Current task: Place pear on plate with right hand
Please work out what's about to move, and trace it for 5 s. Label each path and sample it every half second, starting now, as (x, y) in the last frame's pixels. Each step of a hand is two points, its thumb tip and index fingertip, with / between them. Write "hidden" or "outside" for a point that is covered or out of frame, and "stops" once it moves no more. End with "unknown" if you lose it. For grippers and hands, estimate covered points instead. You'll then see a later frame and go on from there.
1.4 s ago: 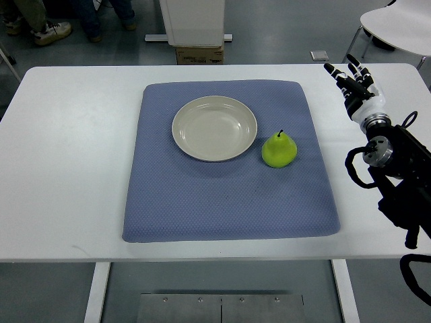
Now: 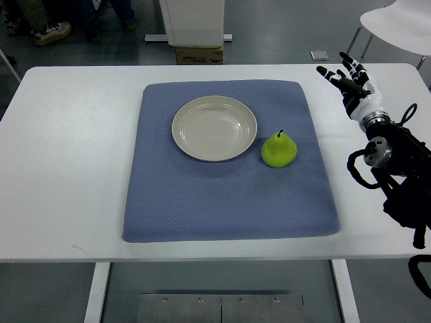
green pear: (279, 151) (279, 151) (279, 151) (279, 151) (279, 151) (279, 151) (279, 151) (278, 151) (278, 151) (279, 150) (277, 137)
black and white robot hand: (318, 68)/(341, 53) (315, 66)/(337, 45) (300, 75)/(318, 46) (279, 102)/(292, 66) (271, 117)/(281, 77) (263, 131)/(269, 88) (259, 146)/(263, 102) (256, 156)/(259, 113) (260, 162)/(263, 119) (265, 165)/(270, 124) (265, 156)/(271, 116)

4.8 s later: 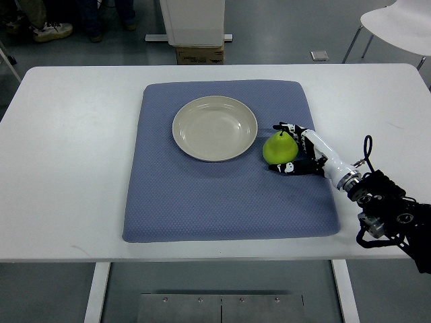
green pear: (280, 149) (271, 120) (263, 91) (237, 81) (212, 94) (224, 110) (226, 118) (228, 126) (231, 137) stops
black and white robot hand: (269, 168)/(273, 127) (259, 139)/(268, 100) (250, 110)/(262, 74) (224, 101)/(238, 65) (200, 114)/(214, 79) (211, 128)/(225, 94) (213, 136)/(227, 102) (213, 137)/(223, 101) (209, 139)/(214, 99) (218, 135)/(222, 94) (250, 128)/(257, 89)

